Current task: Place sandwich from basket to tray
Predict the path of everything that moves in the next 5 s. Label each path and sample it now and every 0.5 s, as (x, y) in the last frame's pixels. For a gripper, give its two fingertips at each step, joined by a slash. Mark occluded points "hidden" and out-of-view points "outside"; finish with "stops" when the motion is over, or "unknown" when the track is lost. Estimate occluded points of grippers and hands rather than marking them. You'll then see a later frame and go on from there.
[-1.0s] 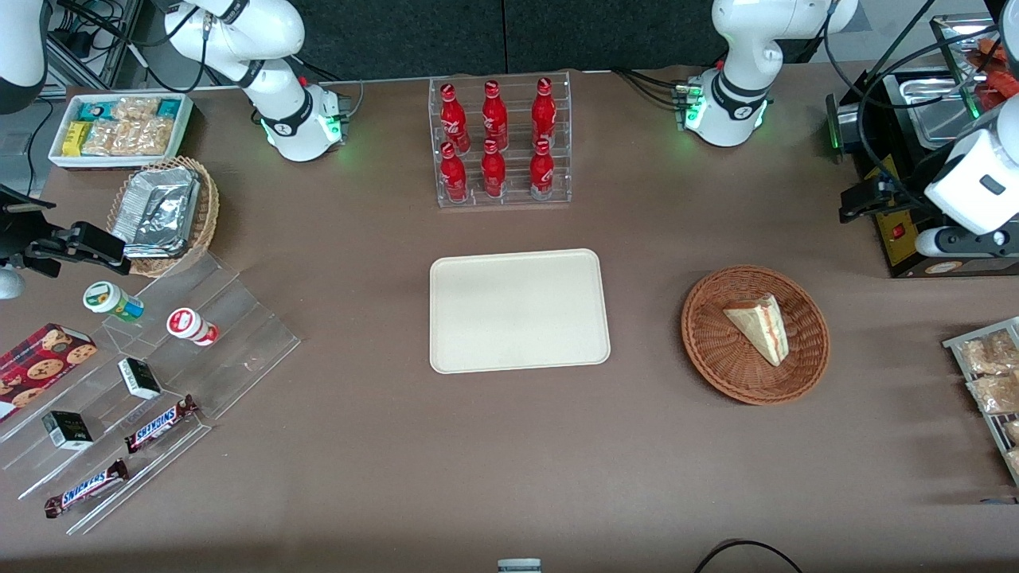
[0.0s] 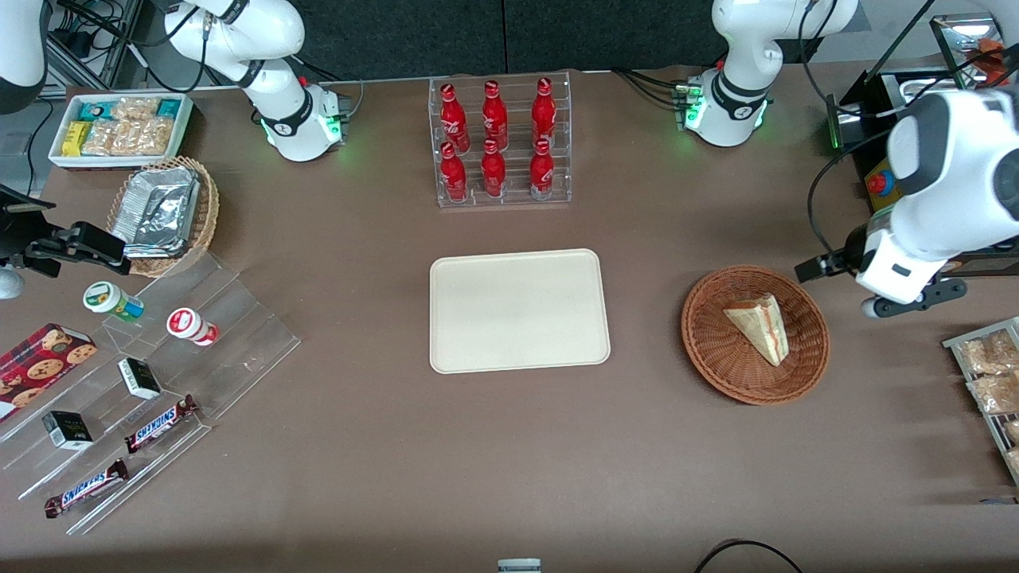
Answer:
triangular sandwich: (761, 326) (761, 326) (762, 329) (758, 330) (753, 332) (742, 330) (698, 319) (608, 314) (550, 313) (529, 313) (523, 312)
gripper: (801, 277)/(850, 263) (773, 301)/(810, 277) (762, 320)/(793, 295) (750, 323)/(778, 299) (755, 318)/(765, 308) (742, 316)/(748, 312) (697, 299)/(704, 296) (599, 287)/(607, 286) (543, 291)/(550, 289) (525, 293)/(532, 292) (521, 294)/(527, 293)

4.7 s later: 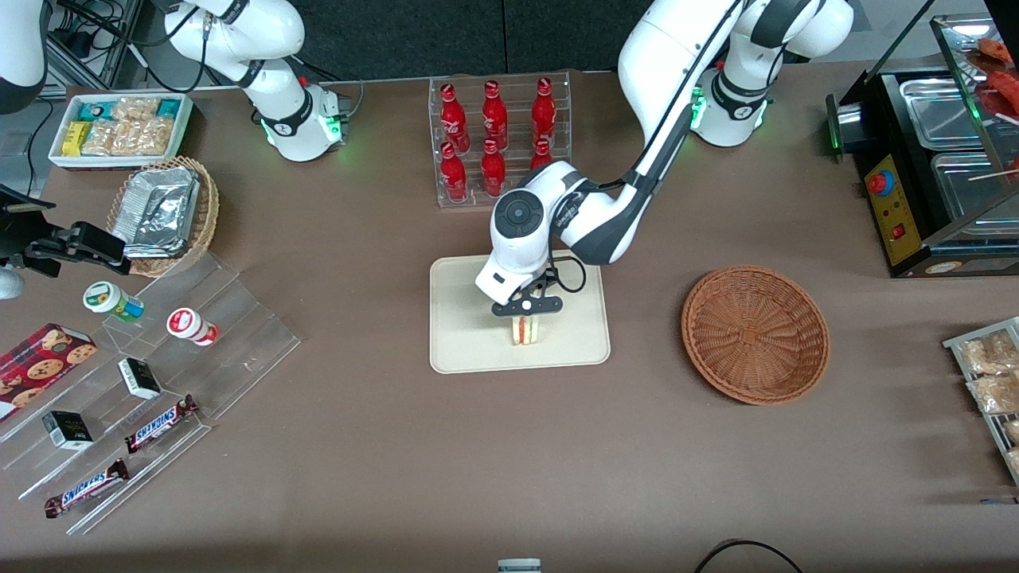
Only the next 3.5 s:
gripper: (522, 293)/(529, 293) (520, 295)/(530, 294) (504, 298)/(542, 294) (532, 296)/(580, 291) (605, 323)/(654, 311) (693, 317)/(745, 307) (763, 268)/(819, 262) unknown

